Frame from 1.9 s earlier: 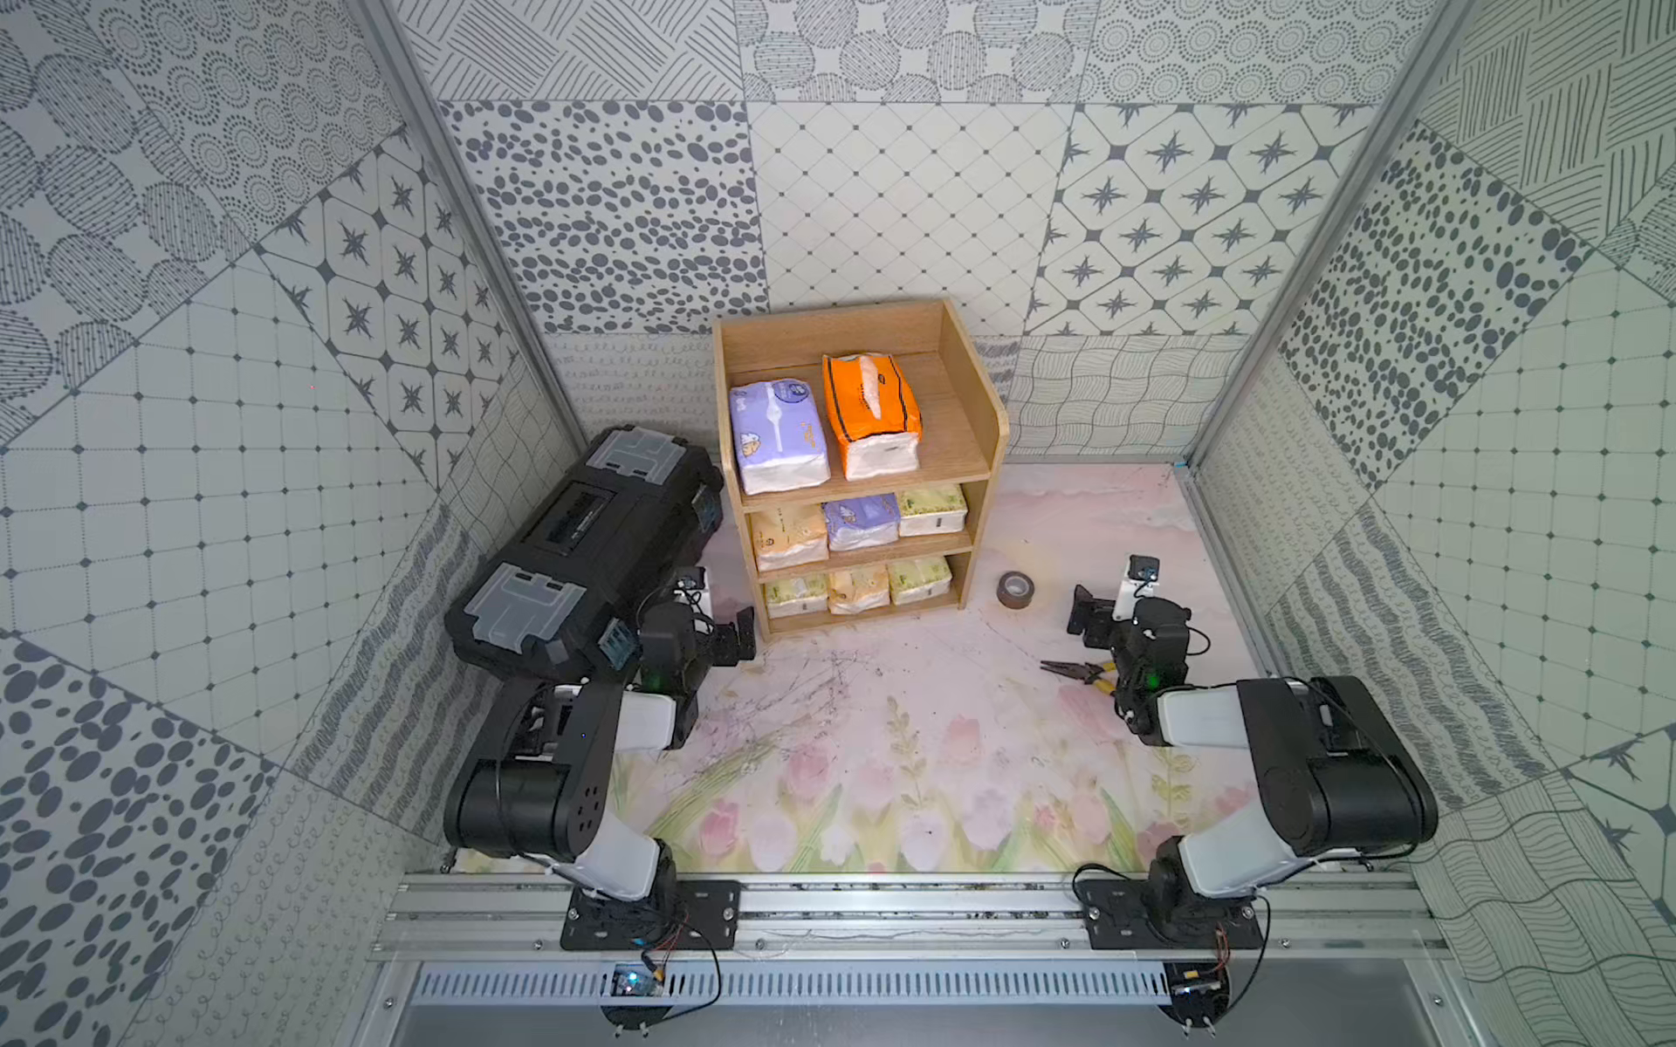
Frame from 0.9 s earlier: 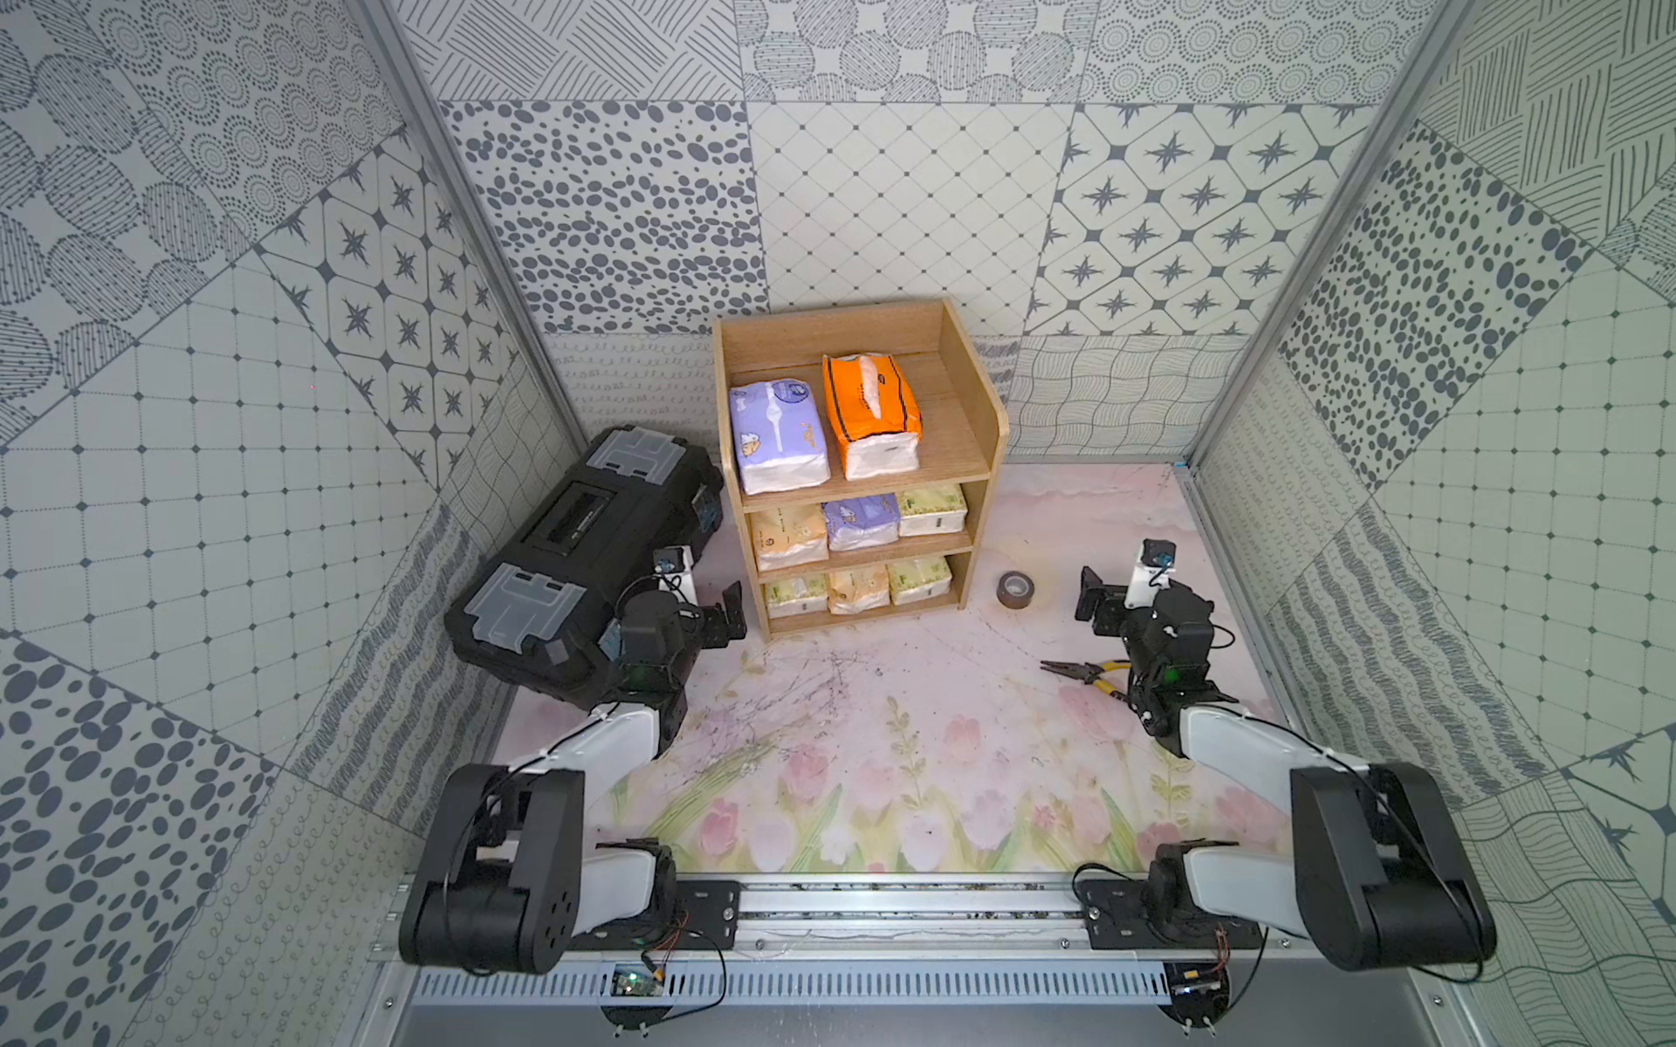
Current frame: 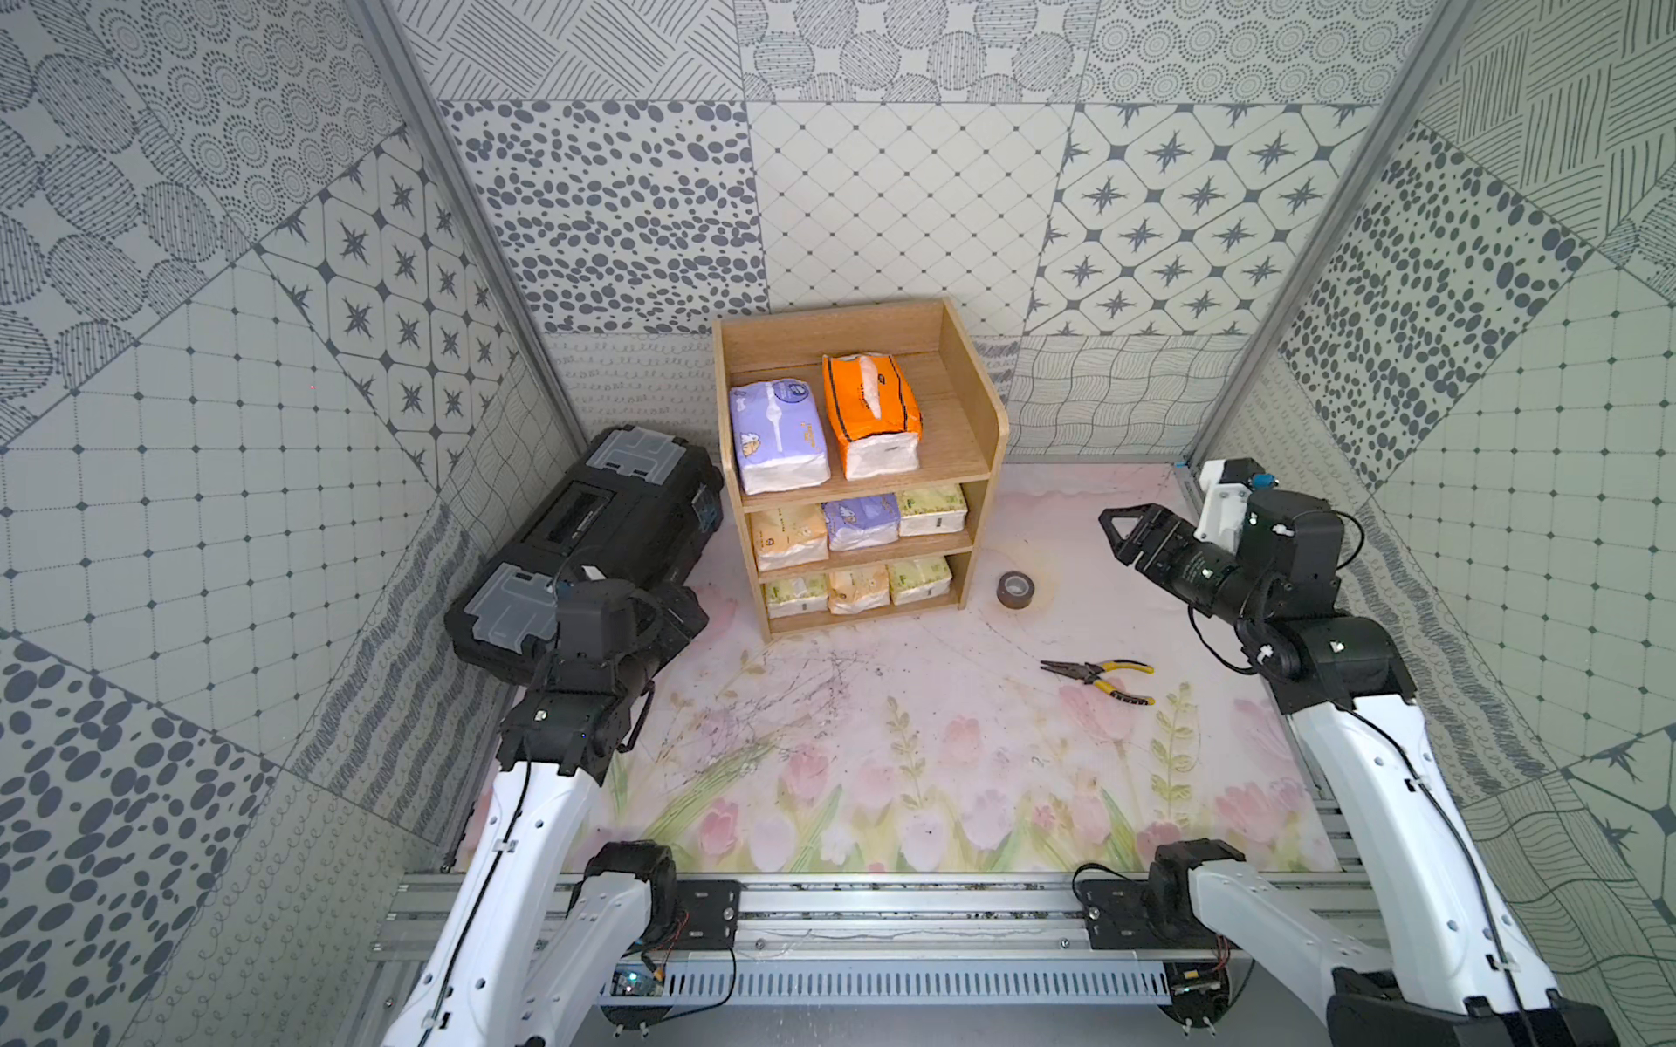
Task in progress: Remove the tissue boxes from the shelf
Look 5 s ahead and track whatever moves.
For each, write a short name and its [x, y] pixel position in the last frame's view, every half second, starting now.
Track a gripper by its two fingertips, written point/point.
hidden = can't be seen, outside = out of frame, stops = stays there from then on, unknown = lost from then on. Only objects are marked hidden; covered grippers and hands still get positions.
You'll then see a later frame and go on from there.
bright orange tissue pack: [872, 414] [872, 414] [872, 414] [872, 414] [882, 426] [904, 456] [913, 480] [917, 489] [919, 503] [934, 539] [943, 567]
robot's left gripper: [637, 638]/[687, 591] [696, 697]/[733, 640] [707, 704]/[733, 641] [712, 696]/[734, 632] [727, 660]/[745, 599] [819, 585]/[840, 531] [889, 527]/[908, 475] [902, 500]/[909, 477] [898, 525]/[905, 509] [902, 580]/[908, 570] [923, 597]/[931, 581]
robot's right gripper: [1101, 516]/[1139, 541] [976, 509]/[1008, 525] [925, 423]/[954, 440] [901, 425]/[916, 434] [914, 432]/[916, 434] [952, 464]/[954, 466] [959, 492]/[960, 494] [963, 494]/[968, 501] [990, 483]/[1022, 520] [948, 534]/[973, 571] [938, 546]/[945, 564]

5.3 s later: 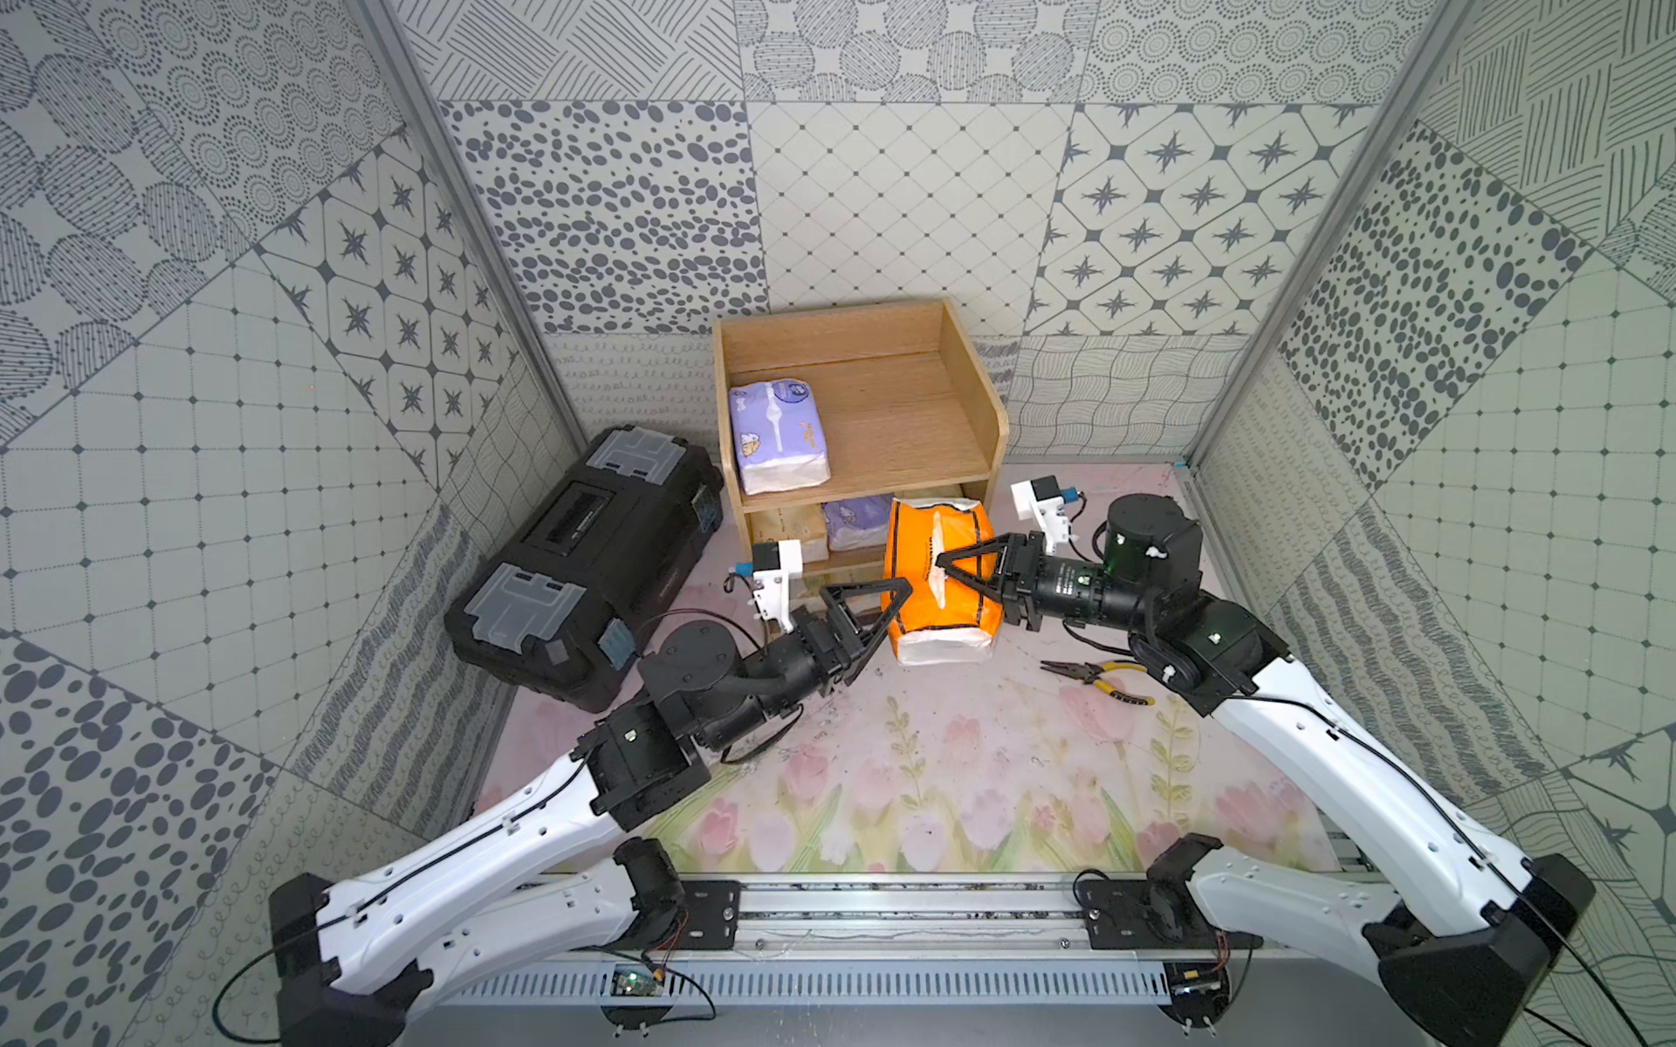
bright orange tissue pack: [943, 578] [896, 694] [829, 729] [780, 758] [794, 762] [785, 761] [767, 759] stops
robot's left gripper: [888, 612]/[899, 588] [759, 685]/[784, 644] [689, 744]/[727, 693] [675, 765]/[715, 712] [700, 764]/[743, 713] [714, 757]/[754, 706] [716, 755]/[753, 705] [729, 742]/[760, 692] [727, 715]/[754, 667] [730, 700]/[756, 651] [724, 659]/[745, 609]
robot's right gripper: [939, 561]/[945, 574] [891, 683]/[905, 689] [794, 746]/[809, 750] [766, 744]/[799, 753] [815, 730]/[849, 742] [786, 764]/[809, 774] [810, 697]/[839, 707] [857, 506]/[881, 517] [816, 432]/[840, 444] [819, 434]/[825, 437] [842, 438]/[844, 439]

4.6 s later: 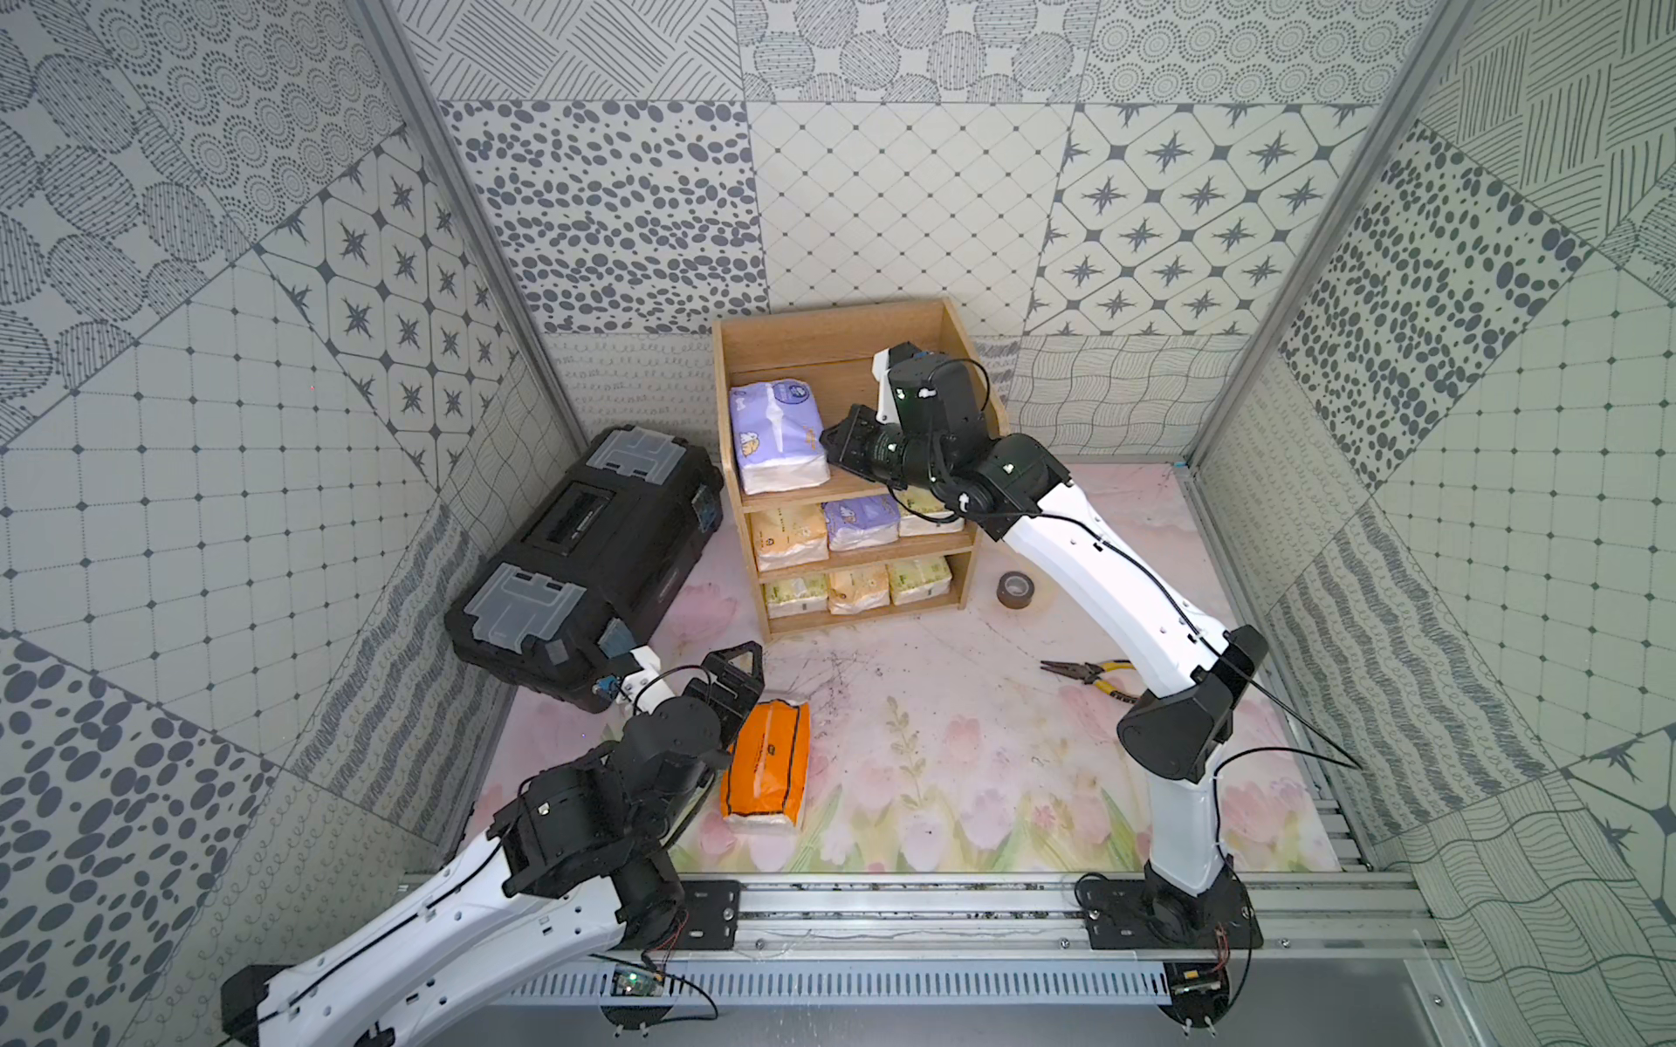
large purple tissue pack: [778, 435] [812, 452] [844, 469] [862, 478] [875, 481] [878, 486] [874, 496] [881, 521] [907, 621] [898, 745] [863, 749]
robot's left gripper: [730, 697]/[755, 648] [723, 649]/[743, 597] [769, 560]/[786, 507] [824, 529]/[840, 480] [852, 509]/[857, 490] [854, 514]/[857, 497] [851, 529]/[852, 513] [843, 554]/[845, 513] [787, 620]/[789, 576] [758, 699]/[788, 664] [733, 723]/[773, 686]
robot's right gripper: [821, 436]/[824, 437] [849, 440]/[851, 441] [895, 470]/[897, 471] [912, 479]/[914, 480] [924, 482]/[926, 483] [914, 463]/[947, 498] [887, 475]/[907, 504] [894, 494]/[902, 508] [922, 604]/[934, 614] [913, 735]/[928, 741] [869, 727]/[883, 733]

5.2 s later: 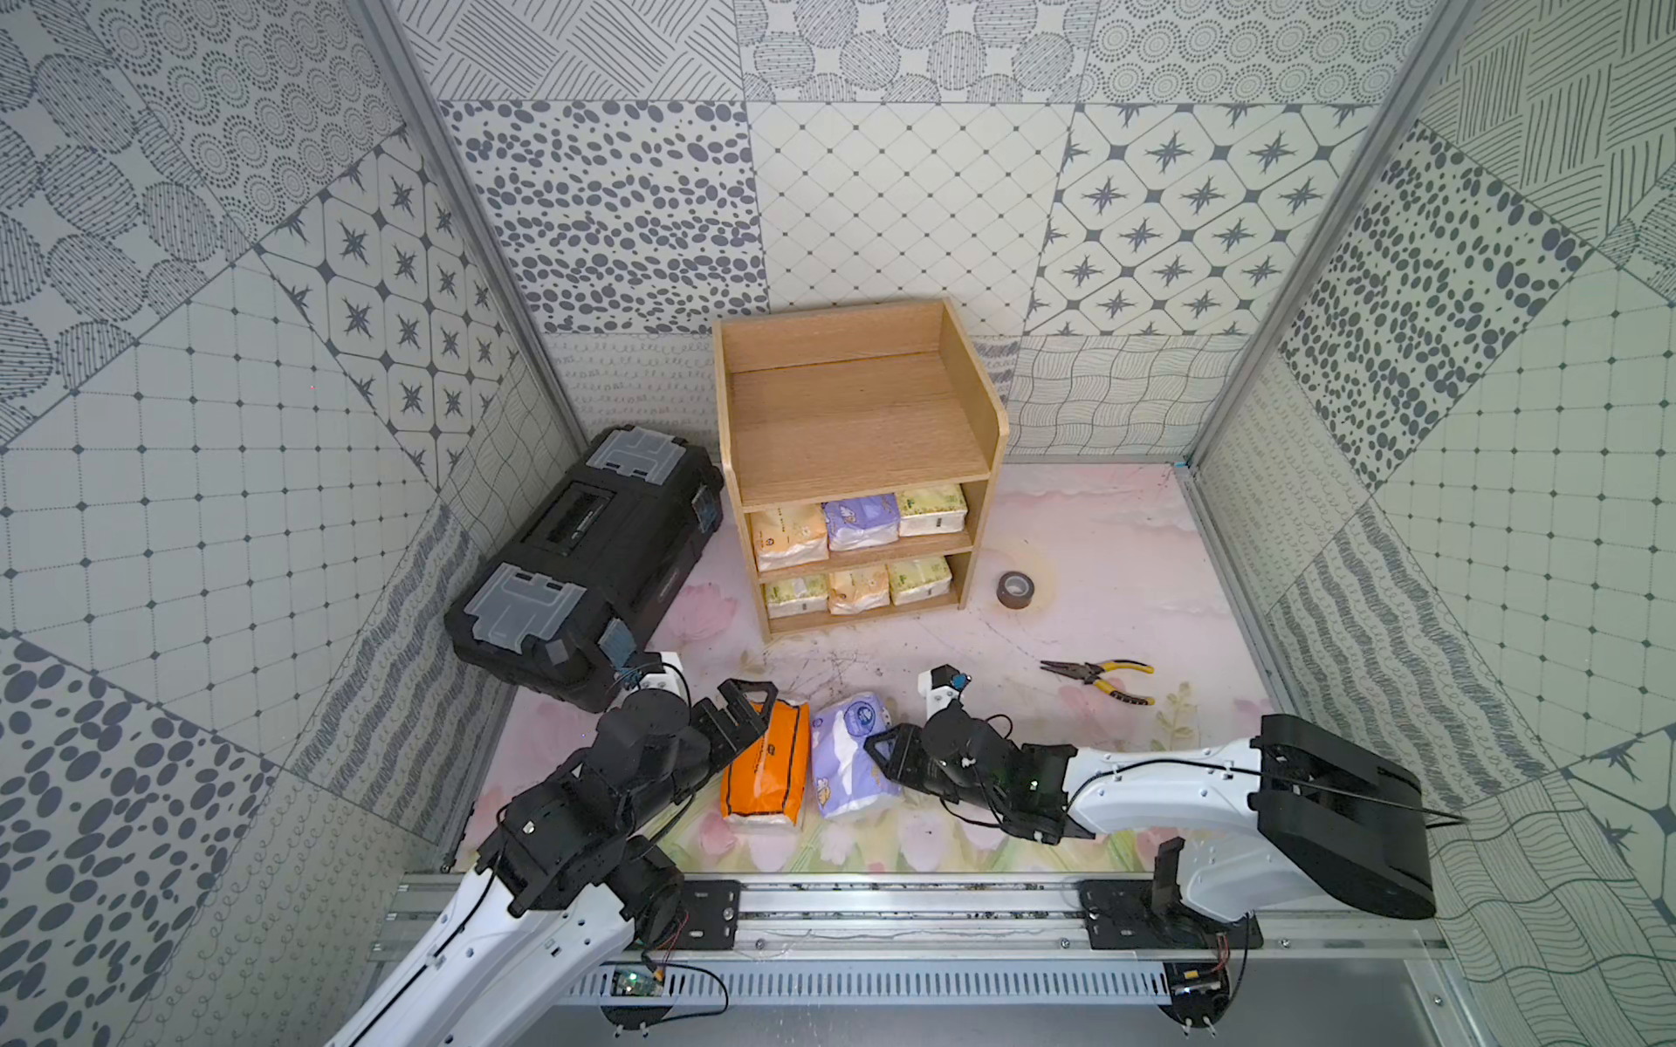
bright orange tissue pack: [767, 759] [767, 759] [765, 760] [760, 762] [721, 768] stops
large purple tissue pack: [851, 754] [864, 770] [855, 769] [839, 767] [799, 769] stops
robot's left gripper: [732, 724]/[773, 686] [749, 716]/[793, 679] [760, 714]/[802, 679] [747, 729]/[780, 690] [753, 722]/[778, 691] [757, 718]/[779, 683] [751, 718]/[768, 685] [749, 716]/[764, 685] [749, 716]/[763, 685] [751, 716]/[766, 683] [756, 668]/[775, 624]
robot's right gripper: [866, 743]/[880, 749] [867, 748]/[909, 757] [886, 765]/[914, 763] [856, 761]/[872, 759] [809, 757]/[824, 756] [834, 679]/[858, 682] [819, 562]/[843, 570] [812, 545]/[835, 554] [807, 543]/[829, 551] [818, 547]/[820, 548] [829, 554]/[831, 555]

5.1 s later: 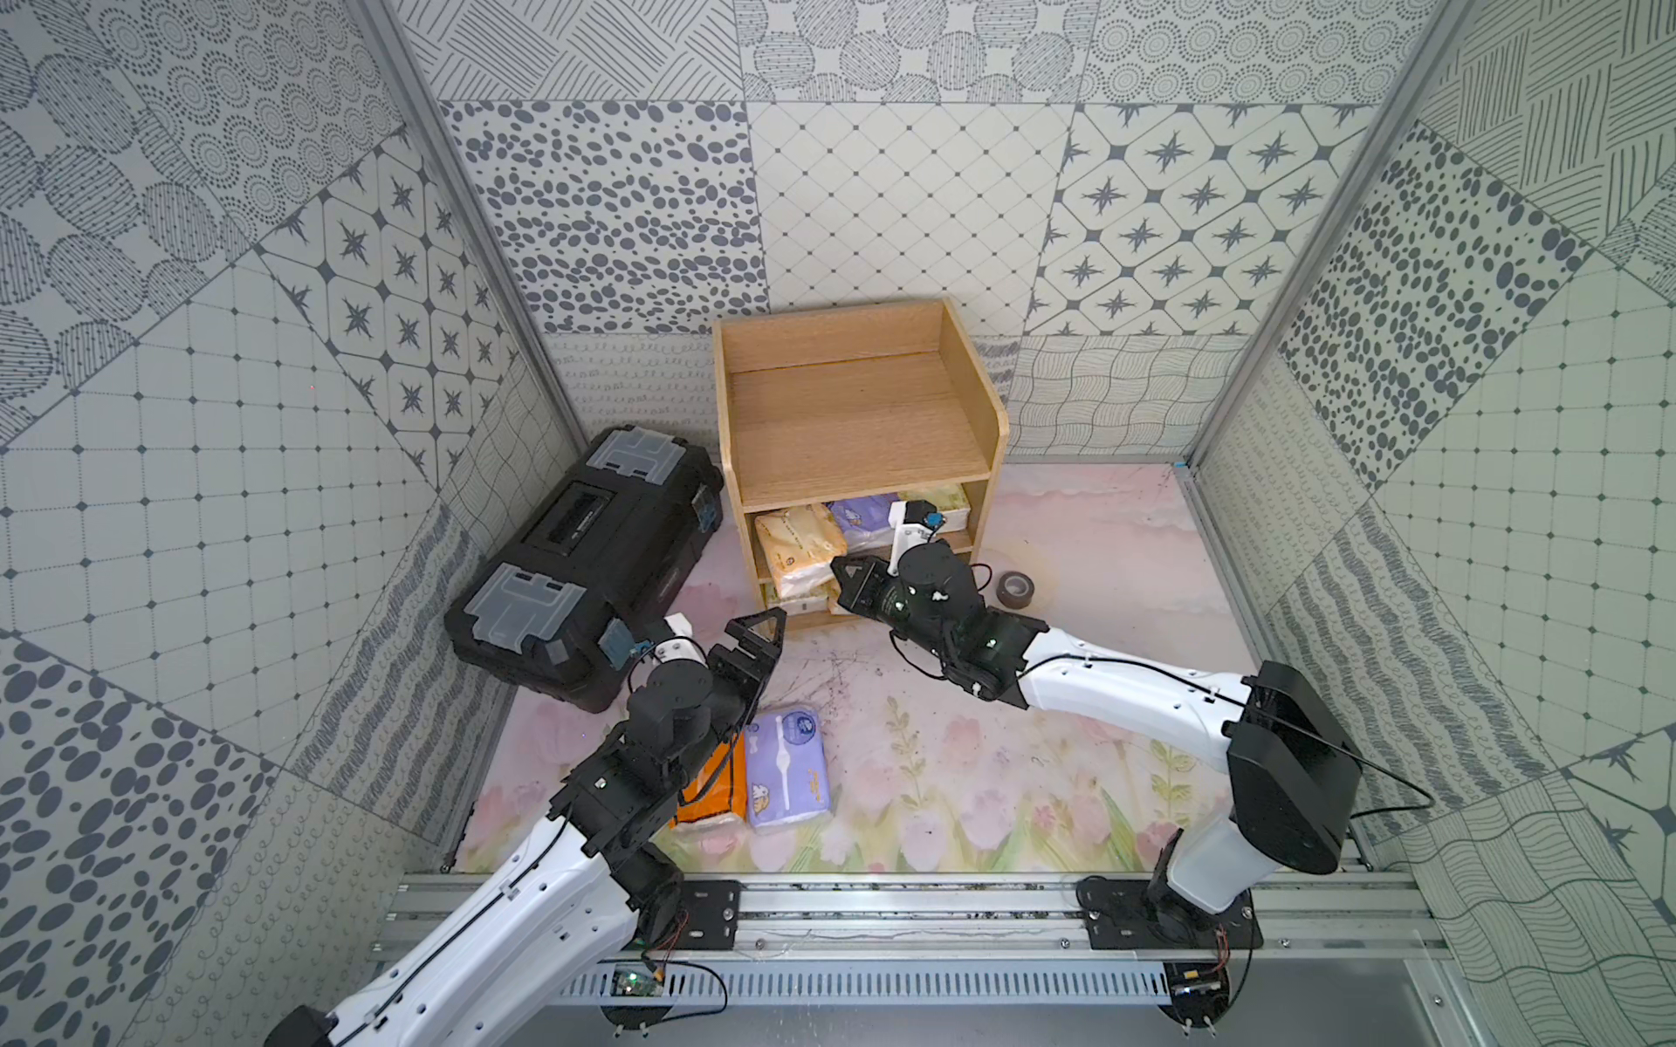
bright orange tissue pack: [710, 770] [710, 770] [710, 770] [710, 770] [710, 770] [710, 770] [710, 770] [710, 770] [707, 769] [689, 767] [673, 767]
large purple tissue pack: [788, 770] [788, 770] [788, 770] [788, 770] [788, 770] [788, 770] [788, 770] [788, 770] [785, 770] [767, 770] [754, 770]
pale orange tissue pack: [801, 544] [807, 556] [807, 560] [807, 560] [812, 583] [817, 608] [825, 633] [866, 697] [887, 753] [846, 771] [838, 777]
robot's left gripper: [760, 656]/[778, 612] [780, 620]/[790, 578] [799, 596]/[802, 570] [801, 584]/[801, 572] [800, 599]/[801, 589] [806, 638]/[807, 631] [808, 657]/[809, 646] [790, 692]/[802, 669] [783, 721]/[802, 691] stops
robot's right gripper: [833, 561]/[835, 562] [839, 578]/[841, 579] [835, 586]/[837, 586] [829, 584]/[847, 590] [833, 583]/[873, 596] [837, 597]/[860, 613] [838, 608]/[843, 612] [908, 657]/[917, 660] [893, 744]/[903, 744] [840, 756]/[850, 757] [860, 720]/[901, 723]

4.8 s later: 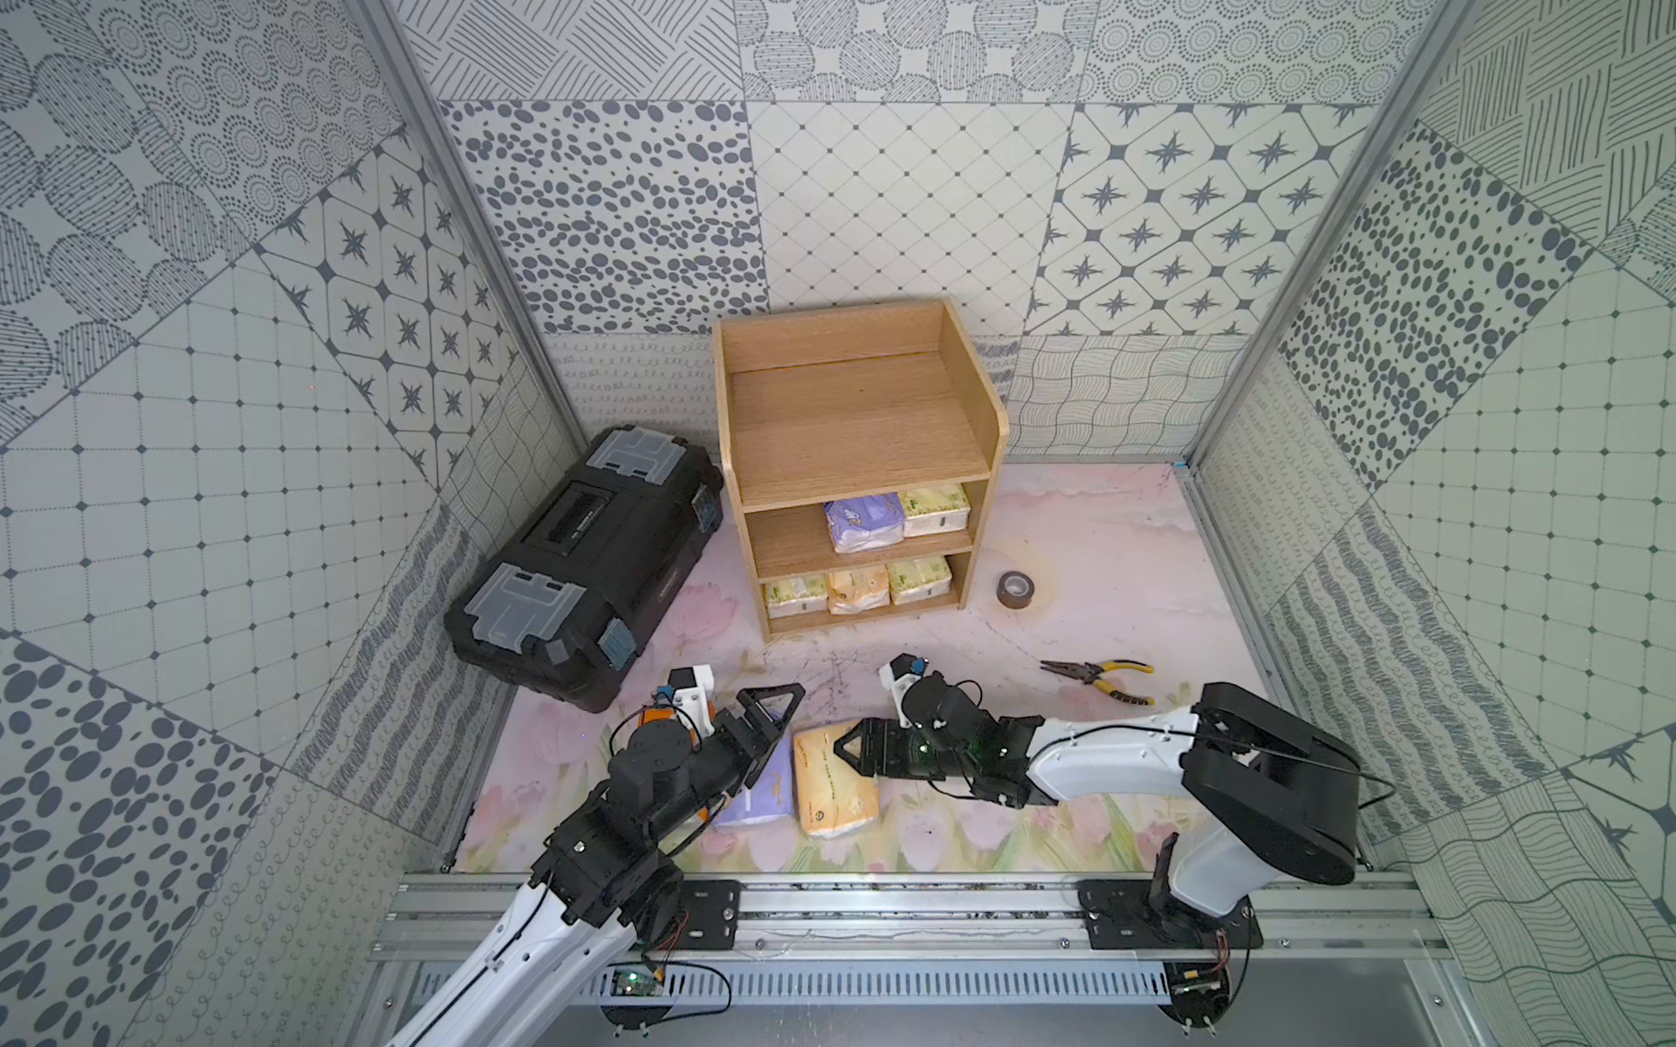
small purple tissue pack: [864, 518] [864, 518] [864, 518] [864, 518] [864, 520] [863, 530] [859, 552] [865, 558] [865, 570] [880, 606] [905, 641]
robot's left gripper: [781, 720]/[799, 688] [785, 703]/[795, 667] [787, 681]/[800, 645] [765, 671]/[782, 635] [760, 672]/[777, 634] [780, 653]/[800, 613] [829, 608]/[846, 569] [855, 575]/[858, 564] [850, 575]/[851, 570] [871, 624]/[873, 621] [878, 652]/[887, 648]
robot's right gripper: [836, 747]/[871, 750] [888, 665]/[924, 675] [894, 548]/[917, 570] [874, 523]/[891, 544] [883, 531]/[884, 533] [884, 542]/[885, 543] [884, 571]/[885, 572] [890, 584]/[891, 586] [911, 578]/[933, 593] [914, 616]/[942, 628] [908, 636]/[913, 639]

